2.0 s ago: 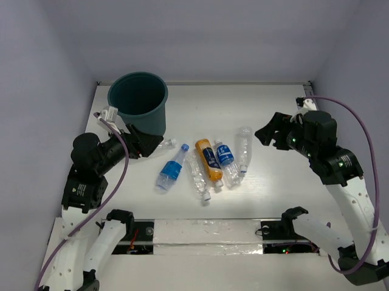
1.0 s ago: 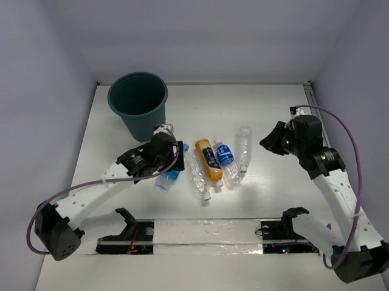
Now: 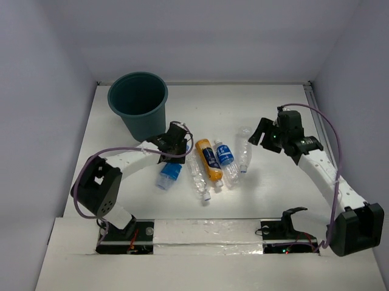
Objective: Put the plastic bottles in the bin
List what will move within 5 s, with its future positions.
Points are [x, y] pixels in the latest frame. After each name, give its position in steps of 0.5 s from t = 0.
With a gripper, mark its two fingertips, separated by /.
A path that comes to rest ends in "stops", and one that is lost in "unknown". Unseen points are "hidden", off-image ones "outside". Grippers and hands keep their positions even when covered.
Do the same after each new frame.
blue-label bottle with blue cap: [172, 168] [175, 168] [172, 154] [166, 93] [139, 78] [141, 119] [143, 115] [143, 106] stops
clear plastic bottle: [244, 149] [244, 149] [246, 146] [252, 135] [254, 124] [210, 88] [165, 77] [149, 96] [135, 116] stops
left gripper: [173, 152]/[184, 161] [170, 158]/[183, 160] [166, 143]/[178, 147] [162, 77]/[168, 86] [131, 64]/[142, 71] [132, 49]/[145, 75] [116, 101]/[138, 122] [123, 141]/[147, 155] [131, 145]/[147, 159] [137, 146]/[141, 168] [136, 144]/[140, 165]
right gripper: [249, 141]/[263, 146] [241, 145]/[255, 146] [239, 138]/[253, 141] [246, 124]/[260, 129] [248, 113]/[262, 122] [203, 76]/[217, 88] [158, 63]/[172, 73] [146, 77]/[161, 84] [172, 100]/[183, 111] [206, 145]/[219, 157] [210, 159]/[224, 169]

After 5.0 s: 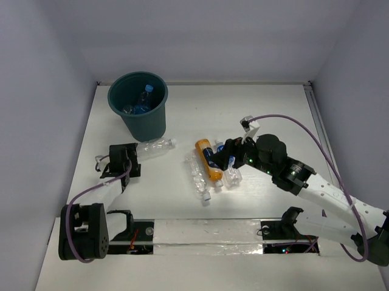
clear plastic bottle: [151, 149] [151, 149] [152, 150] [154, 152] [137, 89] [131, 76] [139, 101] [150, 105] stops
blue-label bottle with white cap: [228, 162] [228, 162] [228, 162] [228, 162] [228, 163] [230, 163] [234, 157] [230, 120] [172, 77] [148, 91] [137, 99]
left gripper: [136, 144]/[140, 165] [134, 140]/[139, 161] [135, 142]/[137, 160] [139, 140]/[136, 154] [121, 71]/[118, 89] [122, 57]/[113, 73] [129, 66]/[132, 90] [126, 72]/[142, 94] [138, 128]/[150, 140] [149, 141]/[167, 159] [168, 150]/[185, 173]
right gripper: [210, 158]/[224, 169] [211, 162]/[225, 171] [218, 152]/[231, 160] [222, 144]/[237, 145] [221, 147]/[236, 148] [220, 153]/[236, 153] [223, 146]/[239, 147] [220, 107]/[237, 111] [167, 58]/[182, 70] [147, 64]/[161, 78] [153, 75]/[161, 89]

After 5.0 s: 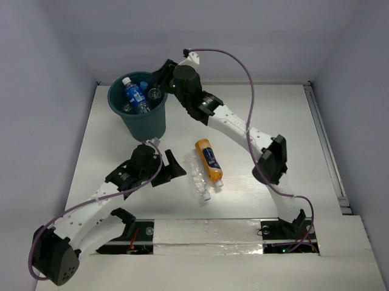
crinkled clear plastic bottle: [198, 175] [198, 175] [198, 178] [173, 140] [146, 107] [119, 97] [123, 107] [126, 110] stops
orange bottle with navy label: [210, 162] [210, 162] [210, 162] [211, 163] [213, 161] [218, 153] [199, 112] [159, 76] [146, 86] [146, 97] [150, 98]
left gripper: [168, 150]/[185, 173] [183, 145]/[196, 168] [195, 160]/[186, 169] [170, 125]/[160, 137] [143, 94]/[133, 107] [120, 80]/[109, 90] [130, 86]/[115, 101] [130, 98]/[115, 112] [130, 96]/[115, 111] [131, 90]/[114, 107] [130, 89]/[114, 105]
right gripper: [153, 75]/[160, 89] [202, 127]/[217, 136] [212, 151]/[227, 152] [206, 152]/[221, 151] [203, 149]/[217, 148] [208, 139]/[223, 141] [192, 93]/[208, 101] [158, 56]/[173, 70] [143, 74]/[157, 83] [140, 89]/[153, 98] [171, 83]/[184, 88]

